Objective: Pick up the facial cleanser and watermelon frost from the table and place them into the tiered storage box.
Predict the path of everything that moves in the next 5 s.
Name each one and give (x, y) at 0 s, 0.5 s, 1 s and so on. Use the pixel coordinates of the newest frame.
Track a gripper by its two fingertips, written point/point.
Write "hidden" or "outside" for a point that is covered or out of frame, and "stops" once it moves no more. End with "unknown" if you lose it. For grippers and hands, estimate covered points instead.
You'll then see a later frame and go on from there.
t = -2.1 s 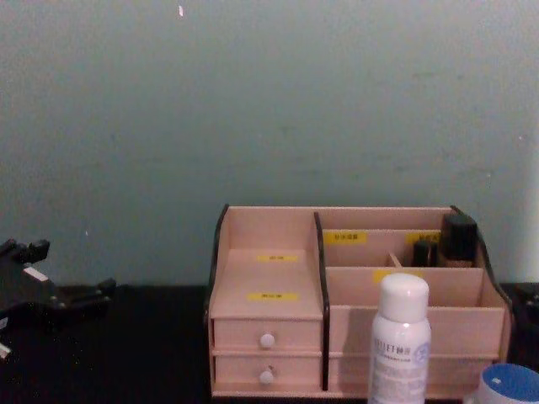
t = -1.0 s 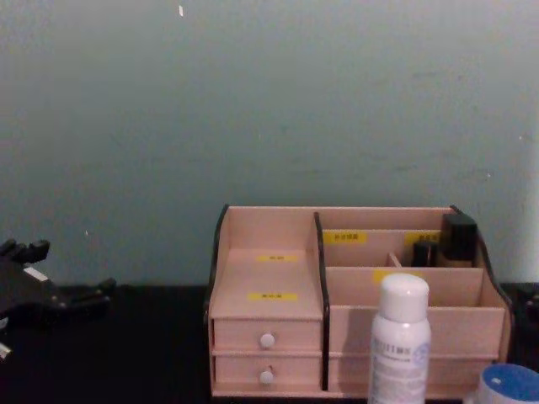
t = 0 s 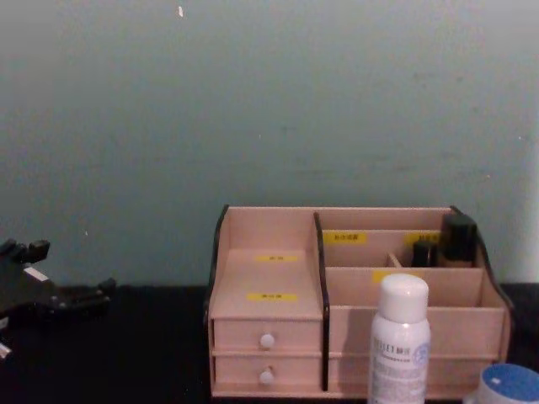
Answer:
white spray bottle: (399, 360) (399, 360) (399, 360) (399, 360) (399, 360) (399, 360) (399, 360) (399, 360) (399, 359) (402, 352) (407, 336)
right gripper: outside outside (436, 375)/(472, 322) (423, 379)/(460, 327) (401, 384)/(438, 335) (383, 377)/(420, 331) (372, 376)/(410, 329) (372, 375)/(407, 331) (376, 366)/(402, 338) (379, 358)/(405, 329) (385, 340)/(411, 311)

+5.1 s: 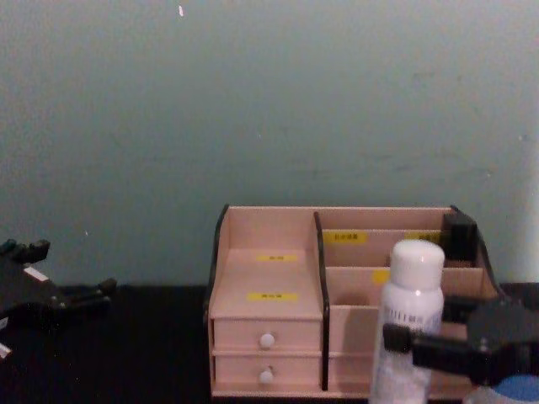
white spray bottle: (408, 332) (408, 221) (397, 189) (385, 182) (377, 190) (376, 206) (376, 223) (377, 233) (376, 237) (373, 241) (373, 241)
right gripper: (386, 337)/(412, 307) (385, 220)/(411, 201) (375, 187)/(400, 173) (363, 181)/(388, 167) (357, 189)/(380, 174) (355, 203)/(379, 189) (355, 220)/(378, 204) (355, 230)/(378, 214) (354, 231)/(381, 214) (351, 234)/(390, 213) (354, 228)/(400, 207)

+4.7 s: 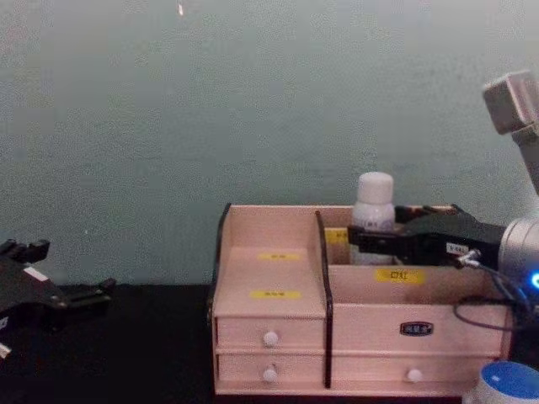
right gripper: (349, 235)/(395, 213) (356, 223)/(403, 203) (409, 215)/(457, 194) (486, 252)/(531, 226) outside (508, 381)/(537, 335) (499, 390)/(537, 344) (490, 398)/(537, 352) (486, 401)/(537, 356) stops

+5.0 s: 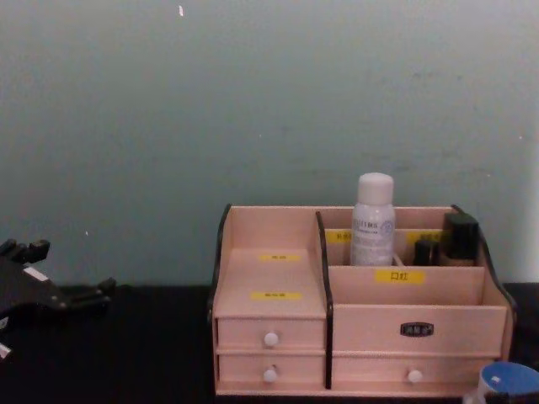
frosted jar with blue lid: (507, 402) (507, 402) (508, 402) (508, 401) (503, 400) (478, 383) (423, 331) (371, 279) (333, 255) (302, 237) (292, 243)
right gripper: (487, 402)/(537, 359) (487, 402)/(536, 361) (489, 402)/(528, 370) (490, 401)/(522, 375) (487, 400)/(519, 373) (464, 378)/(496, 352) (410, 323)/(442, 298) (356, 269)/(387, 245) (318, 245)/(348, 221) (285, 226)/(315, 204) (275, 231)/(306, 210)

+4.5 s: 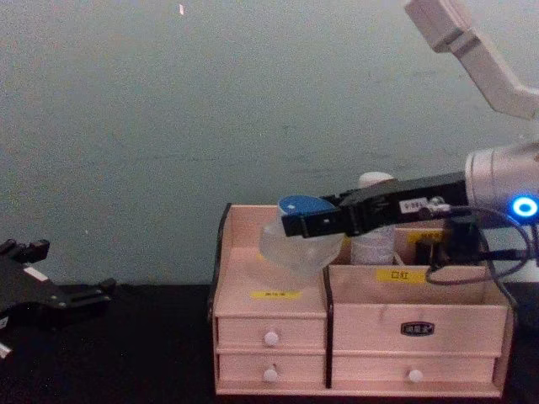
frosted jar with blue lid: (302, 237) (292, 243) (282, 249) (275, 254) (271, 260) stops
right gripper: (285, 226)/(315, 204) (275, 231)/(306, 210) (266, 237)/(296, 217) (258, 242)/(288, 222) (254, 248)/(284, 228) (253, 249)/(283, 230) (252, 251)/(286, 230) (250, 253)/(293, 231) (264, 225)/(309, 202) (371, 233)/(404, 211) (493, 226)/(536, 205)

